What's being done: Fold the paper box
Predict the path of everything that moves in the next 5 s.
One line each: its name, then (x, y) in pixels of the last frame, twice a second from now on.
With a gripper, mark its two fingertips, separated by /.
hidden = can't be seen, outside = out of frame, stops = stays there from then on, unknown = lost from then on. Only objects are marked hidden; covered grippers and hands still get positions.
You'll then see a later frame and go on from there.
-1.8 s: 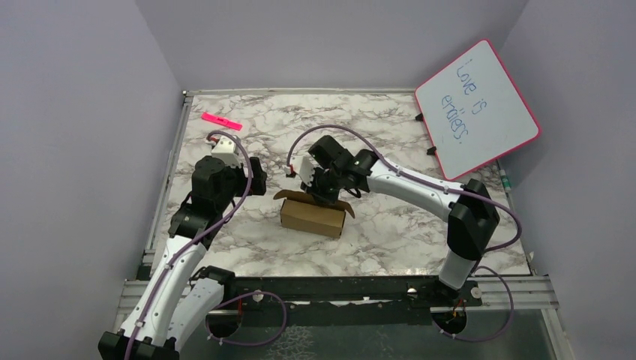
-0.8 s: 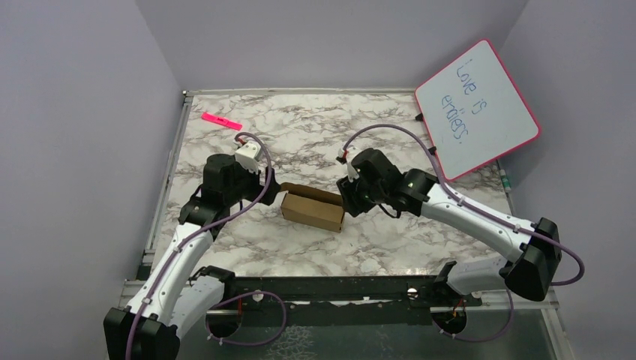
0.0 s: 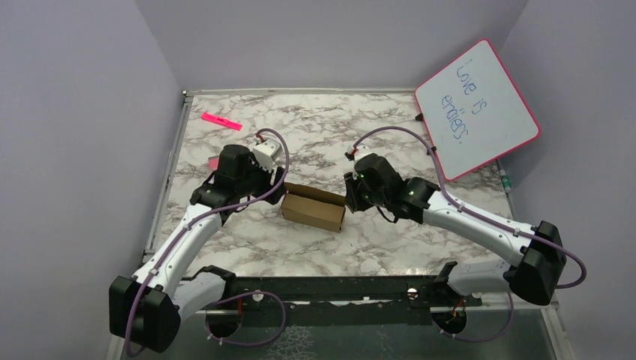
robot's left gripper: (270, 180)/(286, 189) (276, 179)/(289, 188) (280, 183)/(288, 188) (289, 187)/(290, 188) (287, 186)/(288, 187) (290, 192)/(290, 192) (290, 193)/(290, 193) (289, 194)/(289, 194) (287, 193)/(287, 193) (276, 190)/(289, 193) (277, 209)/(288, 209)
robot's right gripper: (347, 199)/(352, 197) (348, 199)/(351, 198) (350, 198)/(350, 198) (349, 197)/(349, 197) (348, 193)/(348, 193) (351, 187)/(351, 187) (351, 191)/(351, 191) (349, 190)/(349, 190) (346, 191)/(347, 191) (339, 193)/(348, 191) (320, 192)/(335, 177)

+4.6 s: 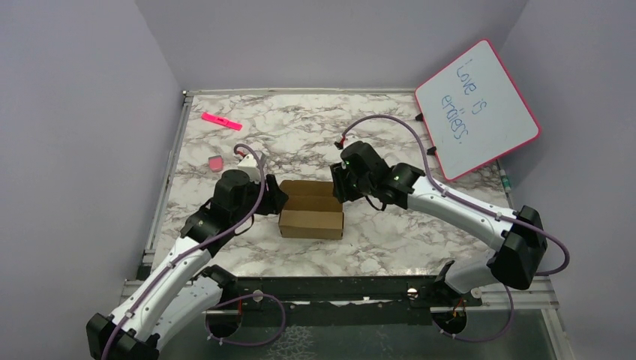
brown cardboard box: (311, 211) (313, 211) (313, 211) (313, 211) (313, 213) (313, 204) (315, 199) stops
robot's left gripper: (274, 194)/(288, 196) (279, 212)/(288, 211) (288, 233)/(294, 232) (294, 241)/(299, 240) (299, 229)/(303, 227) (307, 216)/(312, 214) (309, 205)/(314, 204) (301, 196)/(310, 195) (278, 169)/(294, 173) (270, 168)/(285, 174) (277, 168)/(290, 174)
robot's right gripper: (335, 193)/(346, 189) (314, 188)/(328, 173) (305, 188)/(313, 174) (306, 192)/(309, 186) (307, 194)/(308, 192) (305, 191)/(305, 189) (307, 189)/(309, 184) (324, 172)/(335, 161) (345, 190)/(359, 183) (346, 198)/(355, 194) (345, 193)/(351, 191)

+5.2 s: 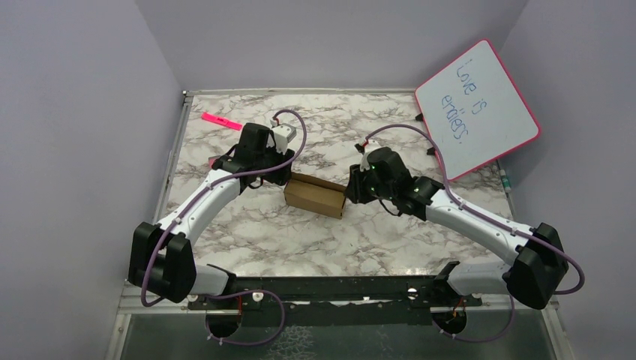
robot's left gripper: (280, 170)/(291, 176) (287, 173)/(293, 176) (287, 177)/(294, 179) (286, 180)/(293, 181) (286, 179)/(292, 181) (283, 179)/(288, 180) (285, 178)/(288, 179) (282, 187)/(285, 188) (272, 184)/(285, 186) (268, 183)/(280, 183) (275, 181)/(280, 182)
robot's right gripper: (345, 192)/(350, 191) (344, 194)/(348, 193) (344, 194)/(346, 193) (342, 190)/(344, 191) (344, 191)/(344, 191) (343, 191)/(343, 190) (343, 191)/(343, 191) (341, 191)/(341, 191) (339, 193)/(347, 191) (339, 181)/(349, 179) (343, 185)/(344, 185)

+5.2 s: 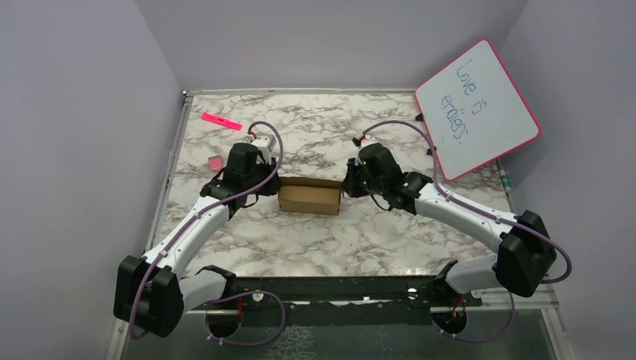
robot's left gripper: (279, 182)/(282, 183) (281, 183)/(283, 183) (281, 183)/(283, 184) (281, 183)/(283, 183) (279, 181)/(279, 182) (279, 183)/(280, 183) (275, 194)/(280, 193) (267, 188)/(282, 182) (268, 190)/(276, 184) (271, 189)/(276, 186) (273, 193)/(278, 190)
robot's right gripper: (342, 186)/(343, 186) (340, 183)/(340, 183) (340, 184)/(340, 184) (340, 186)/(340, 186) (340, 186)/(340, 186) (340, 188)/(340, 188) (343, 198)/(343, 198) (342, 196)/(345, 196) (342, 183)/(355, 185) (334, 189)/(342, 192) (335, 198)/(340, 199)

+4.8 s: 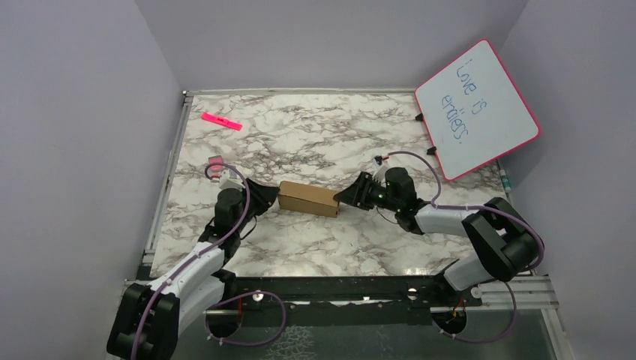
brown cardboard box: (309, 199) (309, 199) (310, 198) (310, 198) (311, 197) (314, 192) (322, 183) (334, 177) (335, 184) stops
robot's left gripper: (273, 191)/(278, 188) (273, 194)/(277, 190) (275, 190)/(279, 188) (268, 190)/(279, 184) (239, 158)/(266, 157) (221, 169)/(252, 168) (218, 169)/(249, 168) (215, 169)/(246, 167) (216, 170)/(248, 168) (199, 174)/(232, 171) (183, 180)/(216, 174)
robot's right gripper: (335, 197)/(341, 199) (335, 197)/(340, 198) (335, 197)/(342, 196) (333, 181)/(347, 173) (309, 193)/(323, 175) (304, 203)/(313, 184) (320, 177)/(326, 163) (328, 190)/(334, 171) (332, 201)/(350, 178) (387, 169)/(419, 164) (423, 170)/(453, 172)

